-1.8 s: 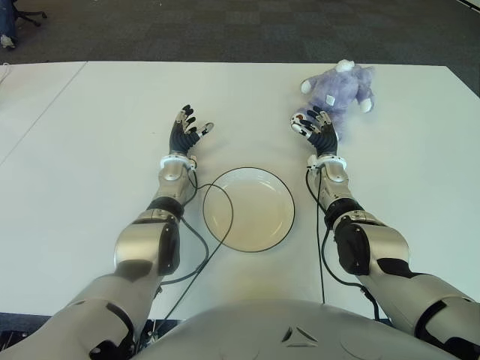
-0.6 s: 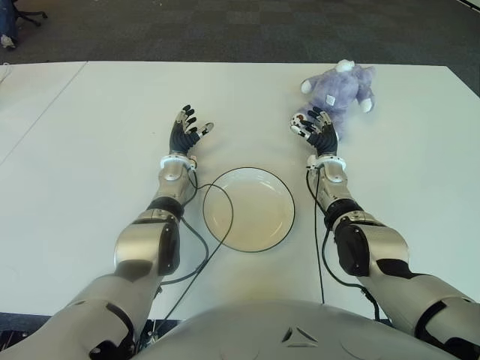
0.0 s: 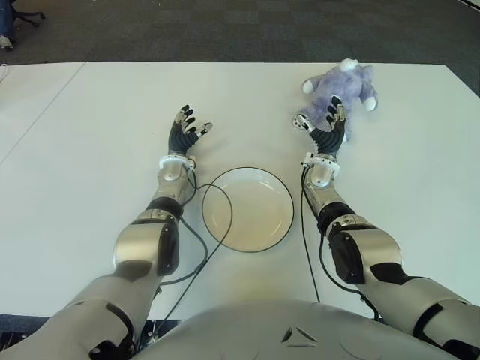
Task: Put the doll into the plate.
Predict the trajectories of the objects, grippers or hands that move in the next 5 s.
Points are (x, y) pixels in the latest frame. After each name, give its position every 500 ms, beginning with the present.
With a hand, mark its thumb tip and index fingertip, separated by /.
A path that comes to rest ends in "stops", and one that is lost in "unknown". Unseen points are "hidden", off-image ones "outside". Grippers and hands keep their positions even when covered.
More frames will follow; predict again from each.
purple plush bunny doll: (338, 97) (339, 97) (339, 97) (340, 96) (340, 96) (340, 96) (340, 96) (340, 96) (340, 97) (345, 95) (350, 94)
right robot hand: (298, 116)/(334, 96) (299, 110)/(340, 90) (299, 106)/(342, 85) (303, 93)/(348, 72) (317, 58)/(372, 31) (331, 27)/(396, 4) (322, 26)/(389, 0) (315, 55)/(359, 8) (318, 94)/(338, 47) (332, 105)/(343, 64) (343, 112)/(349, 76)

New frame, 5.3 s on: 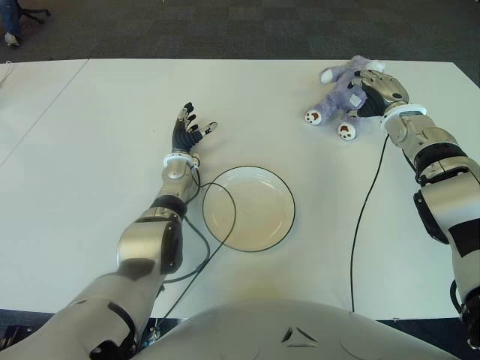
purple plush bunny doll: (353, 93) (357, 92) (354, 90) (350, 88) (347, 86) (349, 101) (351, 115) stops
right robot hand: (347, 113)/(353, 77) (353, 120)/(361, 85) (329, 138)/(331, 103) (306, 156)/(301, 121) (282, 173)/(271, 139) (285, 174)/(272, 143) (289, 175)/(273, 147) (288, 147)/(274, 111) (288, 120)/(276, 75) (287, 101)/(279, 33) (299, 78)/(299, 5)

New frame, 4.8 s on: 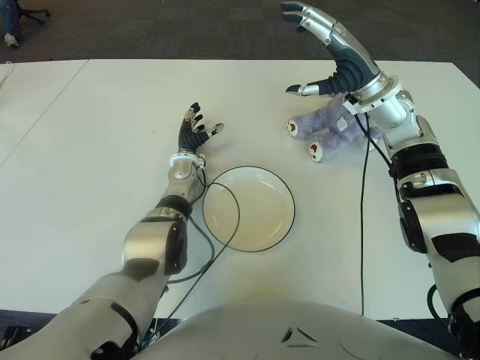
purple plush bunny doll: (351, 115) (351, 115) (351, 115) (351, 115) (351, 115) (343, 115) (337, 115) (337, 114) (334, 114) (318, 118) (302, 123)
right robot hand: (287, 91)/(282, 6) (319, 58)/(325, 2) (349, 45)/(365, 5) (376, 61)/(400, 17) (382, 90)/(399, 54) (371, 109)/(377, 79) (364, 110)/(367, 81) (363, 109)/(367, 79) (359, 107)/(363, 75) (344, 109)/(346, 71) (328, 114)/(328, 68)

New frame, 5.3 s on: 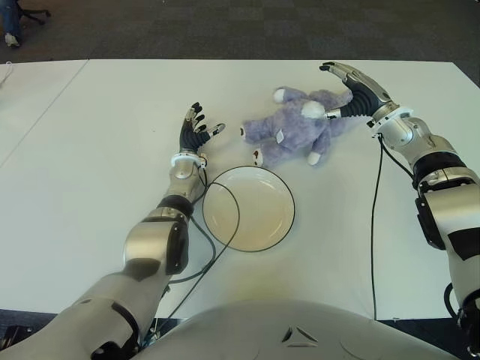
purple plush bunny doll: (299, 124) (298, 124) (297, 124) (298, 126) (298, 127) (296, 129) (289, 131) (281, 133) (276, 135) (278, 134) (280, 133)
right robot hand: (323, 115)/(321, 67) (322, 115)/(319, 66) (322, 115)/(317, 66) (318, 125)/(311, 81) (314, 136)/(305, 96) (309, 142)/(299, 105) (300, 141)/(292, 106) (291, 143)/(285, 106) (286, 145)/(282, 106) (289, 146)/(283, 107) (293, 144)/(285, 110)

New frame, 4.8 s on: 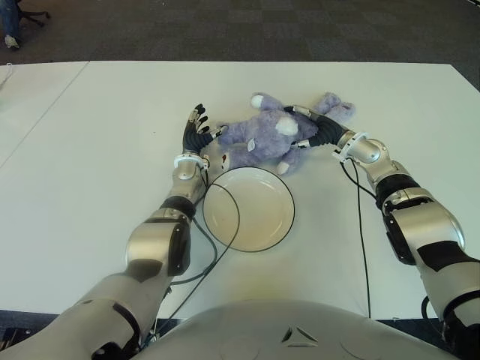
purple plush bunny doll: (280, 133) (279, 133) (276, 135) (273, 136) (273, 135) (276, 133) (286, 127) (308, 117) (318, 111) stops
right robot hand: (292, 146)/(285, 109) (294, 142)/(284, 111) (286, 145)/(279, 114) (279, 145)/(275, 114) (276, 145)/(275, 113) (278, 142)/(280, 111) (287, 139)/(291, 107) (307, 129)/(314, 99) (315, 121)/(326, 93) (317, 118)/(328, 91) (319, 109)/(325, 87)

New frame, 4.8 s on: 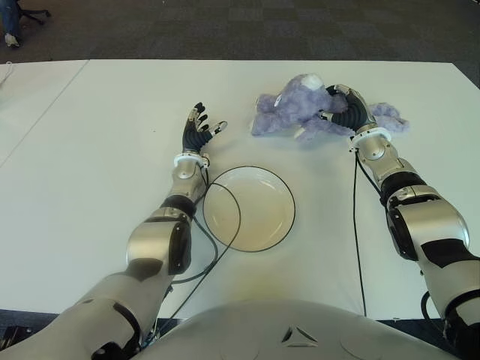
right robot hand: (318, 114)/(327, 90) (320, 102)/(322, 84) (322, 89)/(316, 77) (322, 88)/(312, 81) (316, 102)/(307, 85) (309, 115)/(302, 89) (305, 125)/(299, 92) (304, 127)/(298, 92) (302, 129)/(298, 93) (303, 121)/(302, 86) (308, 110)/(313, 72)

